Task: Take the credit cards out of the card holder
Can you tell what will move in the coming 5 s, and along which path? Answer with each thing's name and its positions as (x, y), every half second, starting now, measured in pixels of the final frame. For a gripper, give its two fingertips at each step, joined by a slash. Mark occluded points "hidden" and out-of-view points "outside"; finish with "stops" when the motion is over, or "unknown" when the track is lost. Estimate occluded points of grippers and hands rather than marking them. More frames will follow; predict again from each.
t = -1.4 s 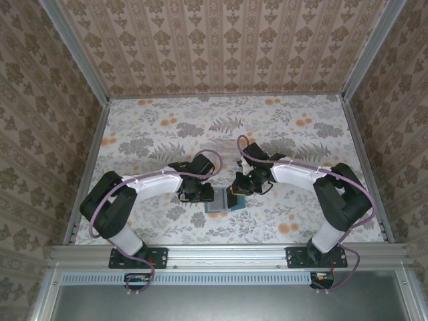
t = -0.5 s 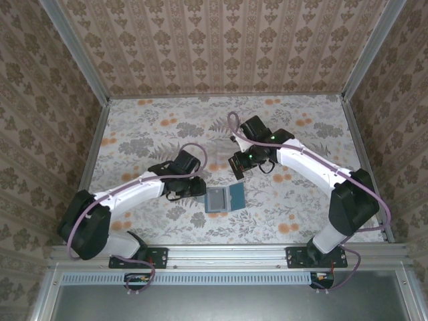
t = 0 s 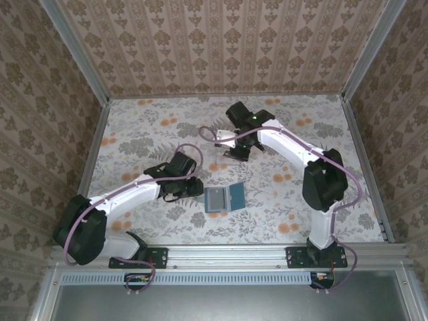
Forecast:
black credit card: (234, 156) (233, 159) (232, 162) (231, 165) stops
robot's left gripper: (193, 191)/(200, 190) (193, 191)/(200, 190) (192, 192)/(199, 191) (191, 195)/(198, 193) (191, 195)/(198, 193) (192, 194)/(199, 193) (202, 192)/(208, 192) (202, 192)/(208, 192) (209, 191)/(214, 191) (205, 196)/(208, 196) (205, 200)/(208, 200)
robot's right gripper: (234, 154)/(234, 154) (228, 145)/(228, 144) (229, 153)/(229, 153) (230, 162)/(230, 162) (229, 164)/(230, 162) (230, 153)/(230, 150) (234, 156)/(236, 154) (236, 174)/(240, 173) (236, 182)/(240, 182) (232, 187)/(235, 188) (230, 191)/(233, 191)

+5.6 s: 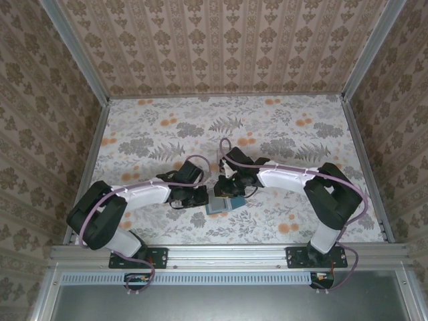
robot's left gripper: (205, 202)/(207, 202) (204, 203)/(206, 202) (204, 202)/(205, 202) (204, 202)/(205, 202) (205, 200)/(206, 200) (204, 200)/(205, 200) (209, 195)/(210, 195) (213, 197)/(214, 197) (213, 197)/(214, 197) (213, 197)/(214, 197) (210, 199)/(211, 199)
robot's right gripper: (215, 196)/(218, 196) (211, 200)/(215, 200) (217, 196)/(226, 196) (224, 196)/(232, 194) (228, 194)/(230, 193) (232, 194)/(240, 192) (238, 196)/(249, 193) (238, 194)/(248, 191) (224, 194)/(230, 193) (227, 200)/(232, 201) (224, 196)/(227, 196)

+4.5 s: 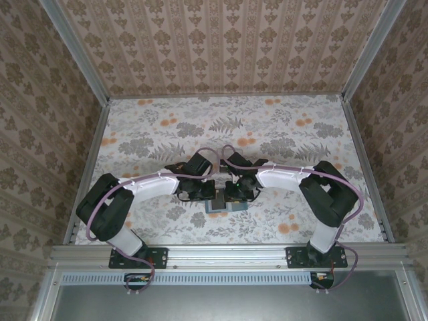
black credit card: (218, 199) (219, 199) (219, 199) (220, 199) (222, 199) (223, 199) (222, 199) (222, 198) (226, 198) (231, 197) (231, 197)
robot's right gripper: (227, 200)/(232, 201) (224, 196)/(227, 196) (221, 195)/(223, 196) (220, 194)/(227, 196) (222, 191)/(229, 192) (225, 193)/(231, 195) (223, 194)/(229, 195) (225, 194)/(227, 194) (231, 191)/(232, 191) stops

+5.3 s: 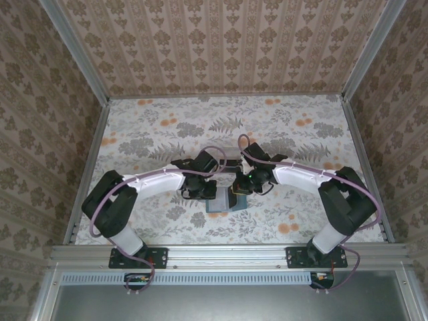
black credit card: (232, 197) (236, 178) (234, 160) (233, 162) (231, 163) stops
robot's left gripper: (210, 197)/(212, 197) (199, 195)/(203, 195) (195, 196)/(200, 196) (191, 195)/(196, 194) (186, 196)/(191, 195) (188, 195)/(193, 194) (202, 192)/(206, 192) (205, 199)/(207, 199) (203, 201)/(205, 201) stops
robot's right gripper: (234, 191)/(235, 192) (236, 175)/(237, 174) (234, 159)/(234, 159) (229, 157)/(229, 156) (230, 163)/(230, 161) (230, 158)/(231, 154) (232, 150)/(234, 147) (235, 164)/(238, 163) (232, 181)/(234, 181) (218, 194)/(223, 194) (210, 198)/(216, 199)

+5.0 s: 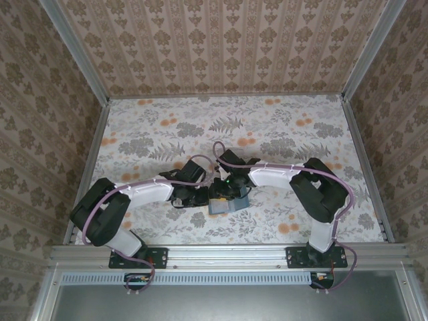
robot's left gripper: (205, 203)/(207, 203) (205, 203)/(207, 203) (205, 203)/(207, 203) (204, 203)/(206, 203) (204, 203)/(206, 203) (205, 201)/(206, 200) (206, 196)/(208, 196) (213, 195)/(215, 195) stops
robot's right gripper: (210, 198)/(216, 199) (216, 196)/(225, 197) (227, 195)/(237, 193) (233, 194)/(235, 194) (238, 194)/(241, 194) (241, 197)/(248, 195) (242, 195)/(249, 194) (231, 192)/(235, 192) (221, 193)/(225, 193) (222, 195)/(227, 195) (224, 195)/(229, 196)

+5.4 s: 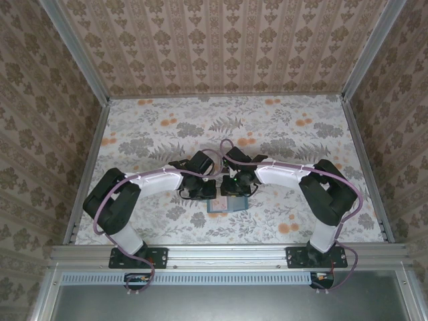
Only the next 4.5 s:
pale pink credit card: (219, 199) (220, 199) (222, 199) (223, 199) (223, 199) (223, 199) (222, 199) (227, 198) (230, 198) (232, 198)
robot's right gripper: (224, 195)/(228, 195) (222, 196)/(226, 197) (225, 196)/(231, 196) (227, 195)/(232, 195) (226, 197)/(231, 197) (226, 197)/(229, 198) (224, 195)/(227, 196) (228, 194)/(229, 194) (237, 192)/(238, 192) (231, 192)/(234, 193)

